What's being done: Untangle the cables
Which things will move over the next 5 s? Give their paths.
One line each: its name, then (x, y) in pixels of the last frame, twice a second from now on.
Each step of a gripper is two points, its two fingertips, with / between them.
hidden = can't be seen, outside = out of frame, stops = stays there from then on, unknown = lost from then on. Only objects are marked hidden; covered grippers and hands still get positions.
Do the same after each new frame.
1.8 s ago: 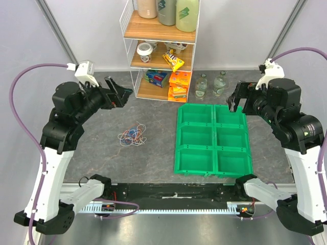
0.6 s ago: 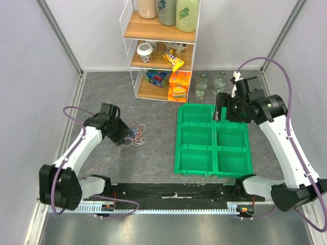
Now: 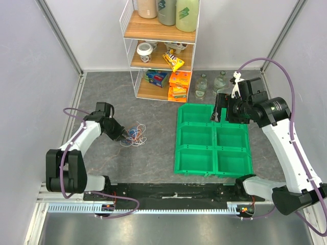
thick white cable: (133, 136) (133, 136) (133, 136) (133, 136) (133, 136) (133, 136) (133, 136) (139, 123) (140, 135) (137, 137) (134, 137)
orange cable: (134, 135) (134, 135) (134, 135) (134, 135) (134, 135) (134, 135) (134, 134) (138, 121) (139, 129) (136, 123) (134, 116)
light blue cable: (132, 134) (132, 134) (132, 134) (132, 134) (132, 134) (132, 134) (132, 134) (136, 124) (140, 135) (138, 135) (134, 135)
dark blue cable: (129, 139) (129, 139) (129, 139) (129, 139) (129, 139) (129, 139) (129, 139) (136, 125) (137, 138) (134, 144) (132, 146)
thin white cable: (135, 138) (135, 138) (135, 138) (135, 138) (135, 138) (135, 138) (135, 138) (140, 121) (140, 132) (138, 134) (136, 134)
robot's left gripper: (126, 138)/(127, 136) (127, 139)/(130, 136) (123, 138)/(131, 131) (130, 120)/(137, 117) (138, 124)/(142, 123) (135, 127)/(139, 126) (134, 124)/(134, 124) (131, 109)/(131, 109) (133, 112)/(133, 112) (128, 102)/(128, 102) (122, 86)/(122, 86)
robot's right gripper: (212, 119)/(230, 120) (210, 120)/(228, 121) (208, 121)/(226, 122) (206, 121)/(222, 122) (205, 124)/(222, 125) (205, 125)/(221, 126) (203, 126)/(219, 127) (173, 130)/(187, 127) (144, 138)/(155, 133) (152, 141)/(152, 141) (147, 143)/(159, 136)

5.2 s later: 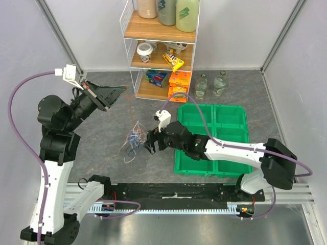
thick white cable: (133, 141) (144, 119) (136, 140) (132, 137) (135, 140) (142, 147) (142, 140) (144, 142) (146, 143) (150, 137) (152, 138)
orange cable: (134, 118) (139, 105) (137, 115) (126, 111) (123, 111) (133, 114) (135, 114) (140, 120) (147, 130) (149, 127) (150, 126)
light blue cable: (134, 139) (144, 118) (138, 135) (135, 137) (138, 142) (143, 146) (145, 140) (146, 144) (146, 145) (147, 140) (149, 142)
dark blue cable: (132, 148) (144, 121) (136, 144) (137, 142) (137, 147) (138, 157) (141, 148) (141, 148) (141, 149) (146, 142) (148, 144)
thin white cable: (135, 138) (144, 119) (138, 137) (132, 134) (133, 136) (139, 143) (139, 138) (142, 139) (148, 139) (153, 134) (155, 135)
robot's left gripper: (125, 86)/(125, 86) (126, 87)/(126, 87) (130, 93)/(130, 93) (113, 82)/(113, 82) (110, 79)/(110, 79) (122, 85)/(122, 85) (122, 85)/(122, 85) (127, 82)/(127, 82) (126, 115)/(135, 114) (135, 135)/(145, 134) (144, 138)/(149, 138)
robot's right gripper: (144, 145)/(155, 136) (138, 132)/(152, 125) (141, 130)/(145, 128) (145, 136)/(148, 135) (146, 142)/(154, 137) (139, 137)/(151, 126) (132, 117)/(139, 112) (135, 124)/(135, 124) (144, 111)/(144, 111) (145, 109)/(145, 109) (144, 108)/(144, 108)

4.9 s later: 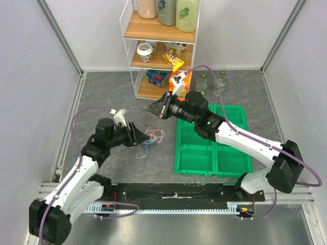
thick white cable: (152, 138) (151, 133) (149, 128) (151, 134) (140, 133) (128, 126) (128, 125) (129, 124) (130, 124) (129, 124) (137, 118)
orange cable: (150, 127) (149, 118) (147, 111) (156, 109) (154, 115) (148, 133) (149, 141) (149, 141) (149, 141) (149, 141) (155, 142)
light blue cable: (149, 143) (147, 137) (142, 131) (136, 135) (124, 126) (112, 110) (112, 106) (114, 107) (115, 107) (107, 108) (108, 119)
dark blue cable: (148, 144) (148, 138) (147, 130) (160, 134) (165, 138) (160, 139) (161, 142) (162, 143) stops
thin white cable: (155, 135) (154, 131) (150, 127) (158, 130) (153, 133) (144, 136) (146, 144) (149, 148) (148, 148) (148, 148) (155, 146)
robot's left gripper: (144, 138)/(149, 137) (145, 137)/(148, 136) (143, 134)/(143, 134) (133, 140)/(133, 140) (126, 128)/(126, 128) (111, 112)/(111, 112) (113, 108)/(113, 108) (114, 108)/(114, 108) (116, 109)/(116, 109) (107, 108)/(107, 108) (105, 125)/(105, 125)
robot's right gripper: (144, 108)/(144, 108) (144, 105)/(144, 105) (143, 93)/(143, 93) (159, 56)/(159, 56) (144, 75)/(144, 75) (145, 118)/(145, 118) (146, 128)/(158, 120) (124, 141)/(132, 128) (122, 134)/(129, 122) (131, 133)/(131, 133) (139, 102)/(139, 102)

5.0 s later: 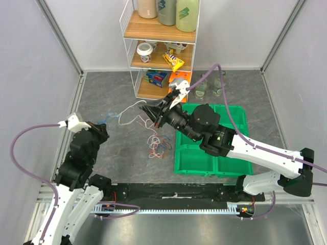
thick white cable: (137, 119) (139, 99) (123, 92) (129, 99) (133, 103) (139, 104) (160, 96) (161, 97) (144, 132) (159, 120) (154, 121)
light blue cable: (107, 118) (119, 136) (132, 148) (134, 150) stops
thin white cable: (155, 146) (158, 145) (152, 147) (148, 151) stops
robot's left gripper: (104, 124)/(104, 124) (116, 134)/(116, 134) (119, 134)/(129, 131) (121, 123)/(129, 126) (142, 122)/(142, 122) (130, 122)/(130, 122) (136, 126)/(136, 127) (141, 125)/(147, 133) (148, 118)/(150, 122) (147, 122)/(148, 128) (154, 124)/(154, 124)
robot's right gripper: (139, 104)/(139, 104) (120, 73)/(120, 73) (111, 73)/(111, 73) (113, 80)/(113, 80) (118, 87)/(118, 87) (150, 85)/(150, 85) (162, 92)/(162, 92) (157, 91)/(157, 91) (153, 107)/(153, 107) stops

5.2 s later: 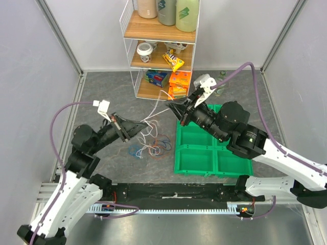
thick white cable: (152, 122) (153, 130) (168, 122) (192, 108) (200, 115) (213, 119) (205, 130) (198, 141) (194, 149) (198, 152) (198, 158)
robot's left gripper: (146, 123)/(146, 123) (144, 128)/(144, 128) (146, 129)/(148, 130) (145, 131)/(149, 132) stops
robot's right gripper: (167, 100)/(167, 100) (179, 110)/(179, 110) (185, 99)/(185, 99) (200, 90)/(200, 90) (214, 94)/(214, 94) (222, 103)/(222, 103) (211, 124)/(211, 124) (206, 139)/(206, 139) (203, 140)/(203, 140) (209, 146)/(209, 146) (209, 156)/(209, 156)

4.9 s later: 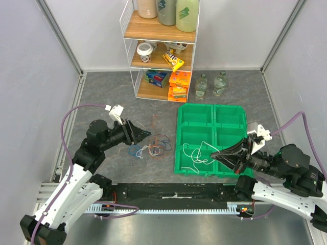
thick white cable: (199, 157) (197, 159) (191, 172) (202, 154) (203, 142) (200, 138) (193, 135) (190, 138) (192, 151) (192, 159) (191, 162)
robot's right gripper: (210, 154)/(210, 154) (207, 160)/(207, 160) (202, 152)/(202, 152) (212, 138)/(212, 138) (209, 124)/(209, 124) (211, 119)/(211, 119) (208, 102)/(208, 102) (201, 118)/(201, 118) (201, 140)/(201, 140) (203, 154)/(203, 154) (198, 161)/(206, 159)

